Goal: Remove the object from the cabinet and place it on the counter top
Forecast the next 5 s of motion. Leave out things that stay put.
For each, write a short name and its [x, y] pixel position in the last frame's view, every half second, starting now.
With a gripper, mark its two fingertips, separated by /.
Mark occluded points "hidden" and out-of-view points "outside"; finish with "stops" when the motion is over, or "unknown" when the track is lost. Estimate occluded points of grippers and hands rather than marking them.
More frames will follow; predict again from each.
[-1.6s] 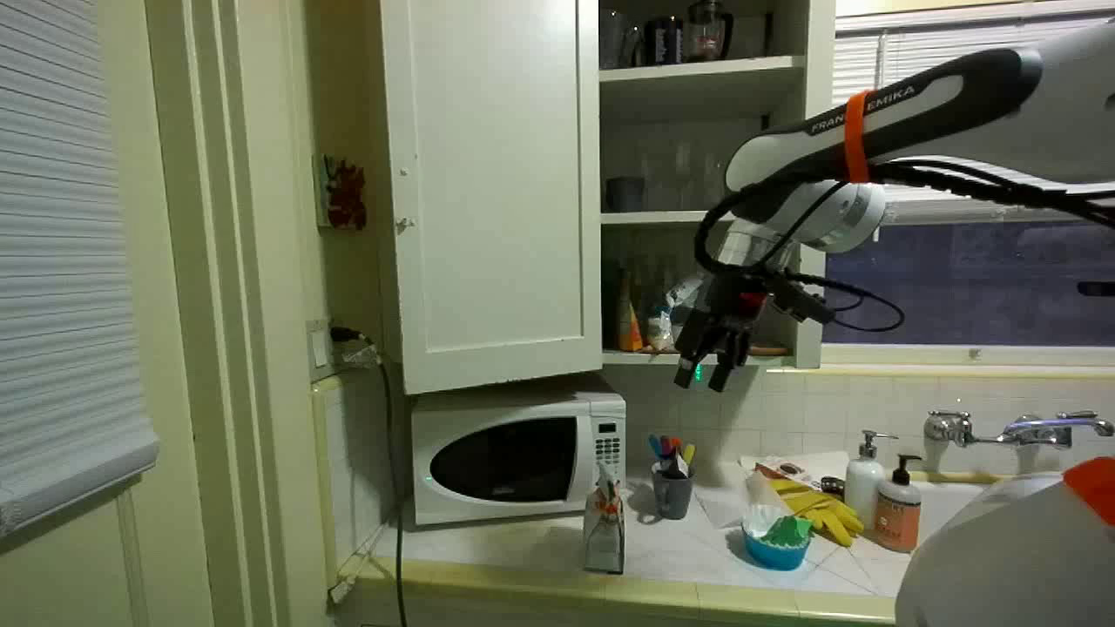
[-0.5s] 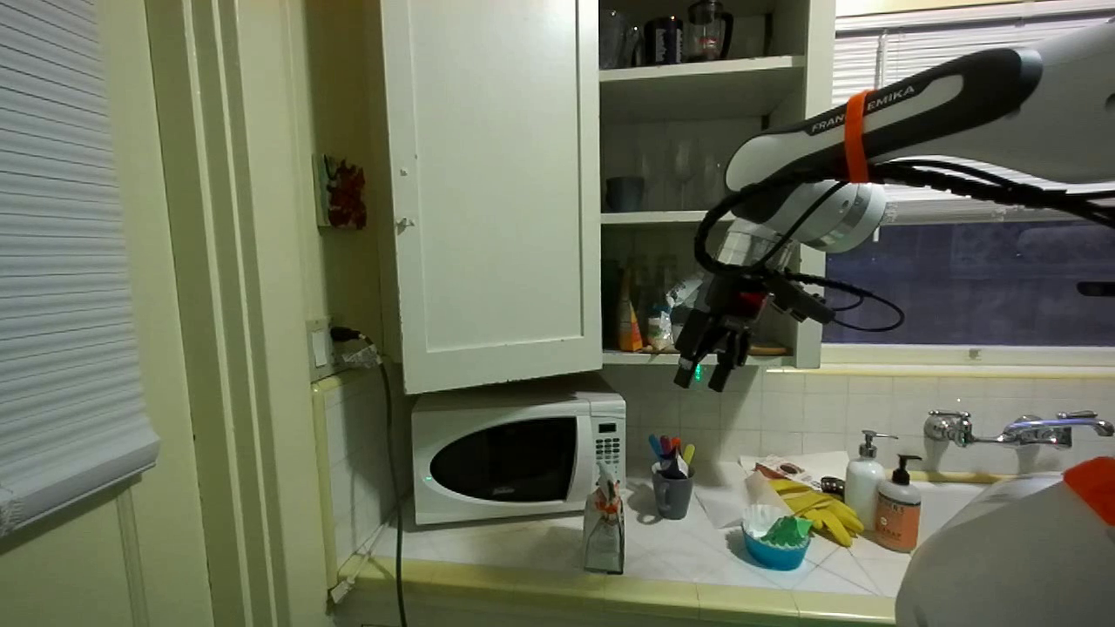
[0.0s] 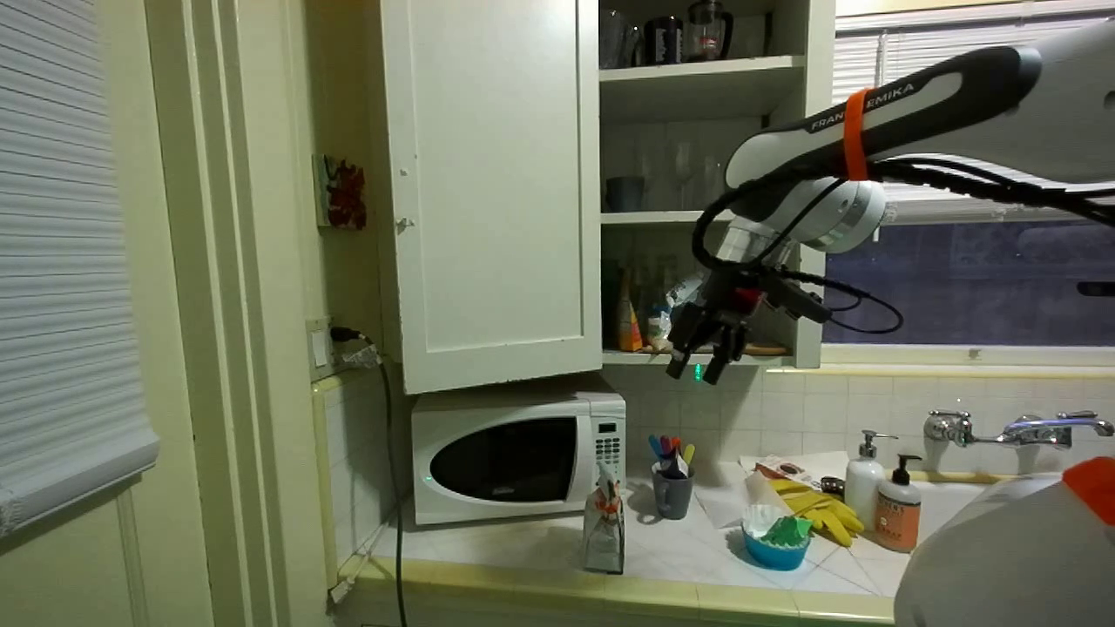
gripper: [709, 385]/[675, 380] [678, 326]/[640, 315] [676, 292]/[638, 285] [675, 278]/[635, 270] [685, 279]/[644, 276] [706, 298]/[665, 296] [712, 294]/[670, 291] [712, 310]/[672, 304] [685, 313]/[647, 306] [687, 320]/[651, 311] [664, 315]/[649, 311]

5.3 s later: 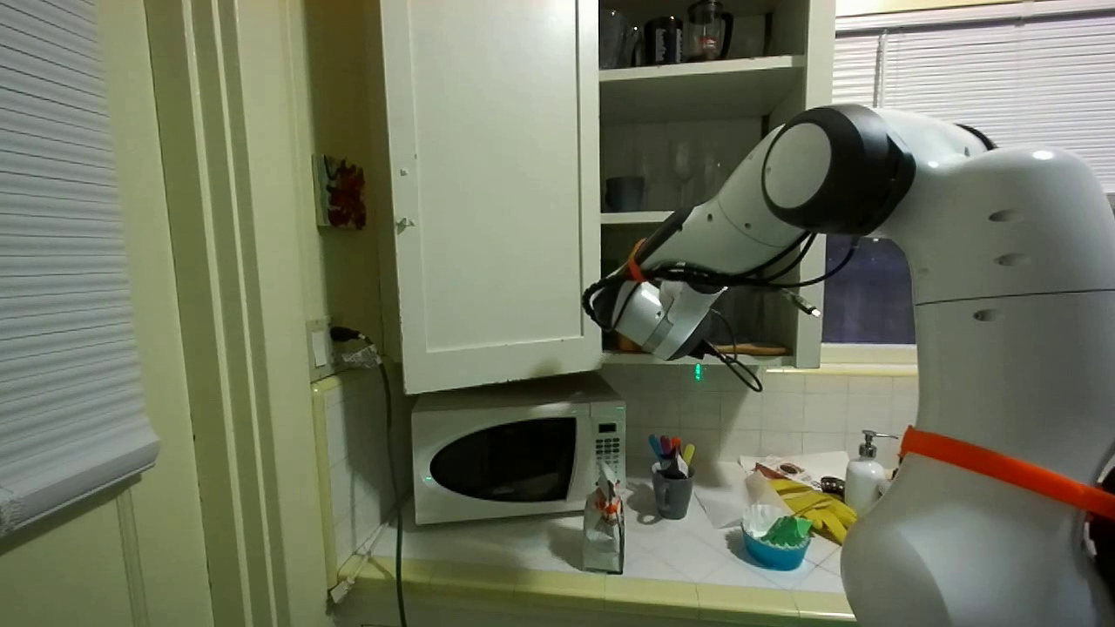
small white and green bag: hidden hidden hidden [686, 282] [748, 321] [772, 337] [781, 362] [794, 405] [775, 413] [750, 418] [736, 437]
gripper: [661, 316]/[655, 315] [655, 299]/[649, 297] [652, 257]/[647, 254] [677, 261]/[671, 260] [748, 310]/[742, 309] [764, 322]/[757, 322] [770, 345]/[764, 345] [789, 399]/[782, 400] [763, 390]/[756, 392] [747, 400]/[741, 403] [728, 402]/[722, 405]

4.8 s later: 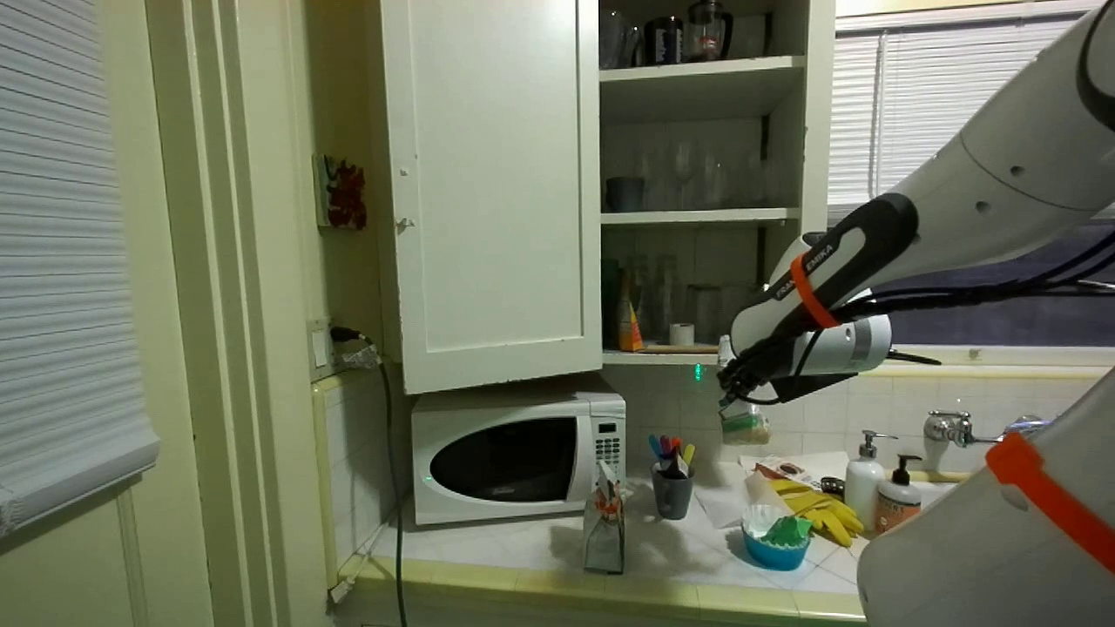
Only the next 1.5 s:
small white and green bag: [744, 418] [725, 465] [706, 511] [707, 537]
gripper: [736, 399]/[730, 402] [725, 423]/[719, 426] [708, 475]/[700, 480] [715, 465]/[689, 481]

